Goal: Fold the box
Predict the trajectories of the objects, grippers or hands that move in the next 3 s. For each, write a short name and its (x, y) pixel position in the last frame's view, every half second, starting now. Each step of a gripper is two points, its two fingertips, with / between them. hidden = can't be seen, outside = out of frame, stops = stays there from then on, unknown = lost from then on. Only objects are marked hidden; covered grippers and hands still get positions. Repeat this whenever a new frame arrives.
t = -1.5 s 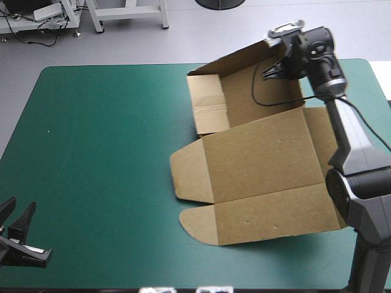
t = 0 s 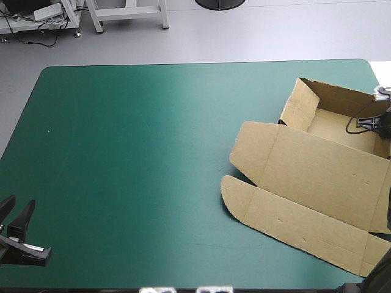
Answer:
open brown cardboard box: (323, 166) (324, 166) (328, 165) (332, 172) stops
left gripper: (13, 196)/(33, 200) (13, 194)/(32, 198) (15, 193)/(30, 196) (14, 191)/(29, 195) (17, 192)/(32, 196) (20, 193)/(35, 197) (23, 194)/(37, 197)
right gripper: (379, 133)/(385, 134) (378, 132)/(384, 133) (371, 134)/(377, 136) (368, 136)/(374, 137) outside outside outside

